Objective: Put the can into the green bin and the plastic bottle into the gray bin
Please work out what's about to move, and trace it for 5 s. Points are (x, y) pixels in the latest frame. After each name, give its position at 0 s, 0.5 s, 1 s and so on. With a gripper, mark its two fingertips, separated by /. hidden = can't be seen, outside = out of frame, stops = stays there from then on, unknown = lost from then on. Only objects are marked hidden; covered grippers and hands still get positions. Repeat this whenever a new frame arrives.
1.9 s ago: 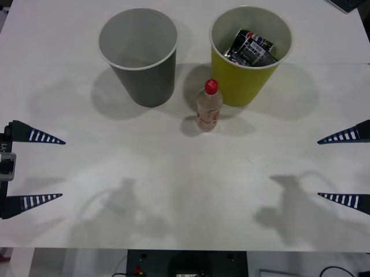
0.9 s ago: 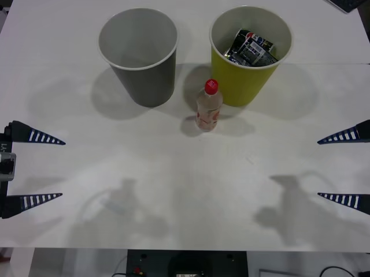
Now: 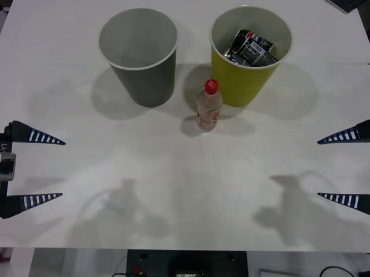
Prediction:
robot's right gripper: (322, 192)/(321, 144) (324, 197)/(323, 149) (308, 183)/(320, 138) (288, 174)/(313, 136) (277, 172)/(308, 142) (266, 164)/(302, 144) (256, 156)/(292, 143) (239, 155)/(272, 138) (225, 148)/(256, 131) (208, 136)/(239, 121) (194, 123)/(224, 109)

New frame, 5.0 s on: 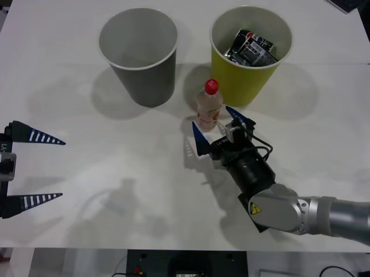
clear plastic bottle with red cap: (209, 107) (209, 107) (205, 110) (206, 108) (211, 115) (223, 121) (244, 120) (263, 113) (279, 103) (262, 68) (225, 32)
robot's right gripper: (194, 123)/(224, 109) (186, 115)/(216, 101) (191, 109)/(206, 103) (197, 107)/(203, 104) (201, 117)/(206, 113) (213, 126)/(218, 120) (235, 127)/(239, 122) (255, 124)/(259, 119) (264, 113)/(269, 108) (251, 80)/(255, 74) (214, 42)/(219, 35)

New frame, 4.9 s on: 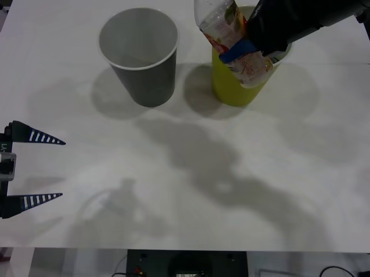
clear plastic bottle with red cap: (231, 36) (185, 10) (148, 2) (137, 9) (139, 25) (143, 44) (148, 62) stops
robot's right gripper: (220, 48)/(224, 41) (174, 13)/(179, 7) (133, 1)/outside (127, 13)/(132, 7) (116, 30)/(140, 2) (120, 22)/outside (141, 16)/outside (184, 49)/(198, 10) (235, 85)/(238, 40) (282, 117)/(278, 71) (311, 154)/(304, 105)

